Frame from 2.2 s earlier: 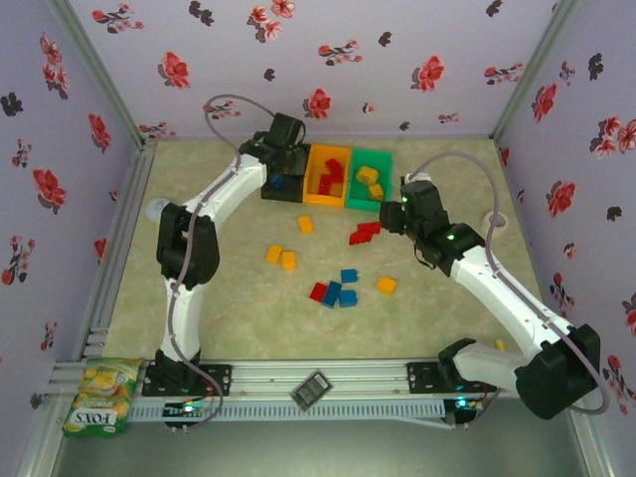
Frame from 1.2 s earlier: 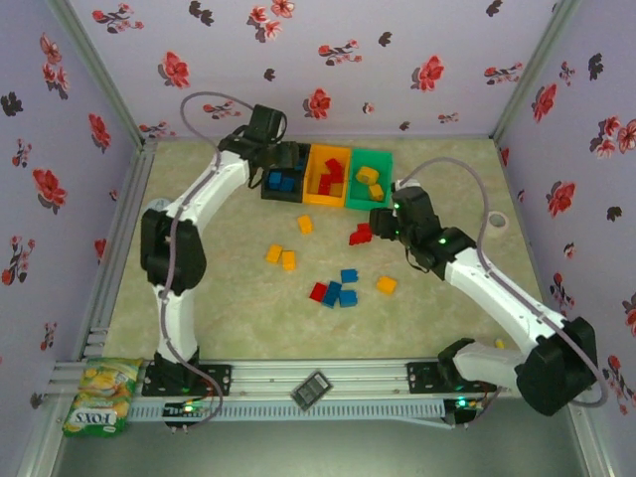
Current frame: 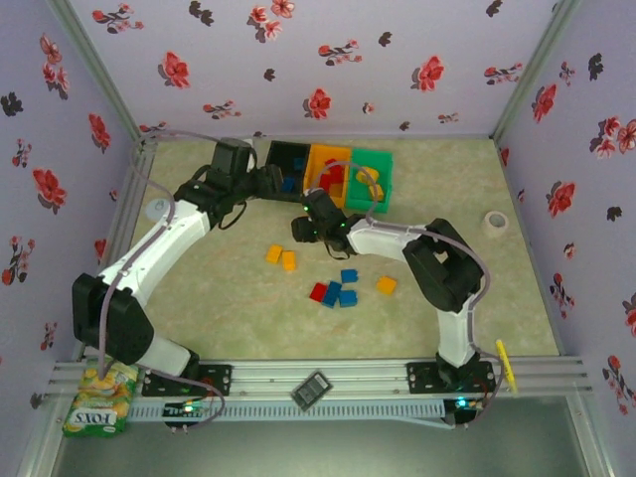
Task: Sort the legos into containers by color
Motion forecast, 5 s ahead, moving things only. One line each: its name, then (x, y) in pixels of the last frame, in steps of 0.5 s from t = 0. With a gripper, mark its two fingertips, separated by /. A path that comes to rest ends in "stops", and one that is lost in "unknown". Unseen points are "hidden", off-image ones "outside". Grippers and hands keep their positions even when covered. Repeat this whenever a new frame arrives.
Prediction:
robot's left gripper: (257, 179)/(276, 176) (253, 180)/(273, 177) (251, 184)/(270, 181) (248, 183)/(267, 179) (248, 188)/(267, 185) (250, 192)/(268, 189) (256, 219)/(274, 217) (278, 253)/(294, 251) (282, 261)/(300, 259) (287, 262)/(299, 261) (297, 241)/(307, 241)
robot's right gripper: (299, 227)/(315, 224) (297, 224)/(313, 220) (301, 226)/(312, 223) (308, 218)/(317, 216) (349, 177)/(360, 176) (365, 172)/(380, 172) (364, 173)/(382, 173) (358, 194)/(377, 193) (356, 201)/(374, 201) stops

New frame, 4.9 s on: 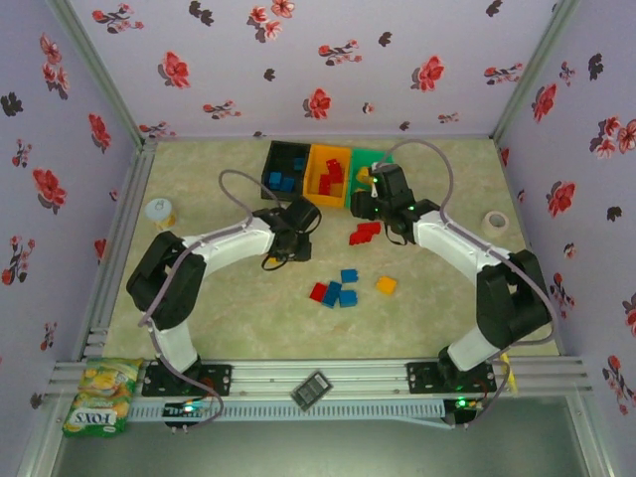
red lego brick: (360, 237) (360, 237) (360, 237) (360, 237) (360, 237) hidden hidden (353, 249) (354, 249) hidden hidden
robot's left gripper: (292, 253)/(302, 253) (318, 200)/(329, 202) (342, 169)/(351, 171) (353, 166)/(368, 170) (340, 166)/(359, 170) (307, 178)/(329, 182) (301, 177)/(324, 180) (300, 178)/(322, 181) (298, 176)/(321, 179) (294, 180)/(316, 183) (287, 178)/(311, 180)
robot's right gripper: (357, 201)/(376, 201) (375, 206)/(394, 207) (396, 229)/(415, 231) (397, 232)/(417, 235) (388, 235)/(408, 237) (359, 242)/(384, 242) (348, 237)/(375, 235) (345, 240)/(369, 237) (344, 245)/(361, 243) (349, 244)/(357, 243) (331, 163)/(339, 162)

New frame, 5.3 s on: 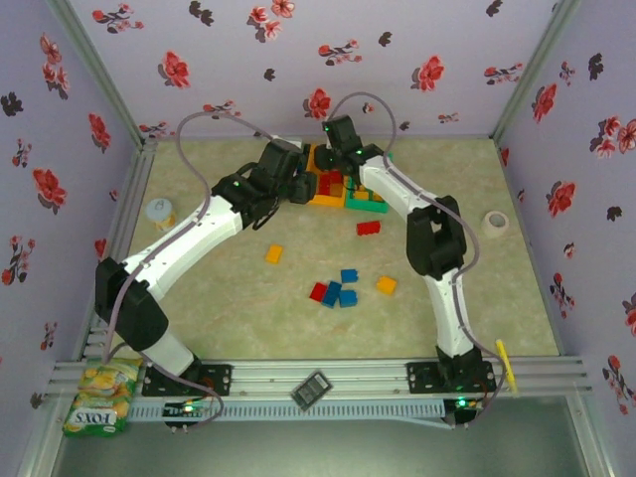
robot's left gripper: (284, 177)/(308, 179) (284, 178)/(308, 180) (284, 178)/(308, 181) (290, 223)/(312, 226) (331, 282)/(351, 294) (338, 289)/(353, 308) (347, 285)/(357, 302) (347, 286)/(355, 300) (346, 284)/(352, 293) (322, 215)/(332, 219) (285, 150)/(295, 151)
robot's right gripper: (320, 157)/(329, 156) (319, 165)/(338, 164) (347, 201)/(368, 198) (357, 220)/(379, 217) (375, 211)/(398, 211) (384, 208)/(408, 210) (386, 210)/(410, 212) (390, 211)/(415, 212) (393, 209)/(418, 211) (399, 211)/(424, 214) (398, 225)/(422, 227)

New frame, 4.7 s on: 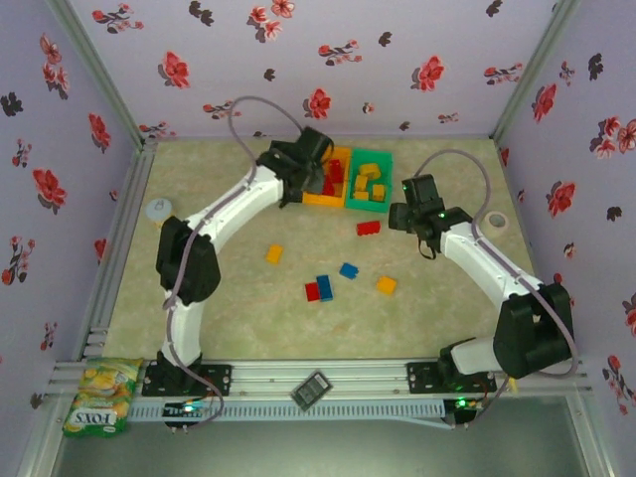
robot's left gripper: (303, 177)/(313, 179) (278, 154)/(296, 155) (266, 158)/(288, 159) (248, 170)/(274, 169) (244, 175)/(270, 174) (241, 177)/(267, 176) (240, 178)/(266, 177) (238, 178)/(264, 177) (238, 178)/(264, 177) (236, 176)/(262, 175) (231, 179)/(258, 178)
robot's right gripper: (399, 215)/(424, 218) (394, 228)/(418, 229) (370, 239)/(393, 237) (310, 245)/(332, 244) (271, 254)/(292, 254) (259, 260)/(278, 258) (261, 259)/(278, 254) (265, 256)/(278, 251) (275, 248)/(284, 245) (299, 223)/(309, 221) (353, 191)/(364, 191)

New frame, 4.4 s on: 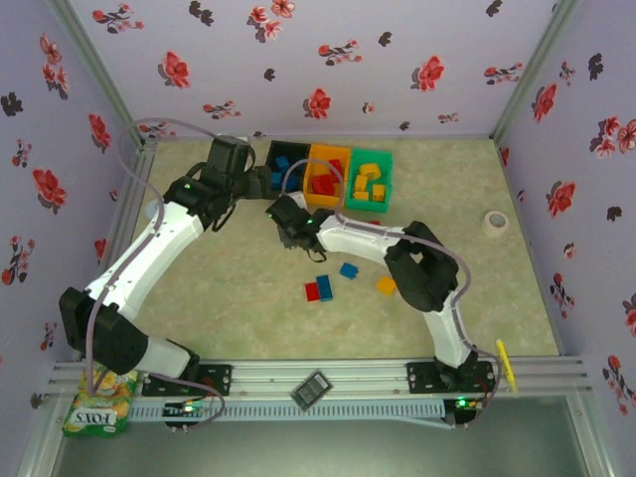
robot's left gripper: (236, 176)/(263, 175) (233, 178)/(260, 177) (231, 179)/(258, 179) (247, 184)/(274, 186) (308, 225)/(332, 233) (361, 262)/(383, 273) (375, 273)/(399, 287) (375, 283)/(393, 294) (375, 277)/(388, 284) (355, 201)/(368, 206) (351, 169)/(364, 173)
robot's right gripper: (293, 232)/(303, 230) (345, 195)/(355, 194) (363, 177)/(382, 177) (366, 176)/(389, 177) (387, 183)/(410, 189) (430, 198)/(452, 208) (431, 200)/(452, 211) stops

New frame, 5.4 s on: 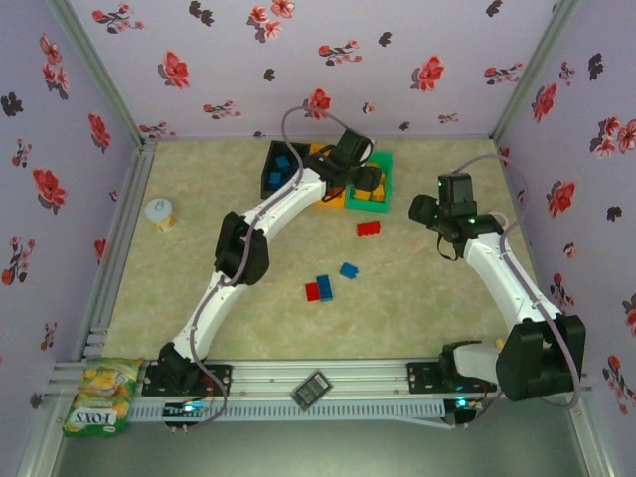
long red lego brick: (369, 228) (369, 228) hidden hidden hidden hidden hidden hidden (332, 183) (331, 190) (331, 190)
robot's left gripper: (354, 172)/(373, 177) (338, 166)/(360, 172) (306, 185)/(332, 190) (298, 187)/(324, 192) (295, 186)/(321, 191) (293, 186)/(320, 191) (276, 185)/(304, 189) (266, 189)/(294, 192) (262, 191)/(291, 194) (264, 214)/(293, 216) (288, 268)/(314, 269)
robot's right gripper: (419, 207)/(440, 216) (386, 221)/(411, 225) (361, 233)/(390, 231) (354, 232)/(383, 227) (354, 228)/(377, 224) (358, 219)/(378, 216) (342, 181)/(362, 177) (323, 172)/(341, 164) (312, 161)/(335, 153) (330, 167)/(356, 160) (346, 192)/(371, 188)

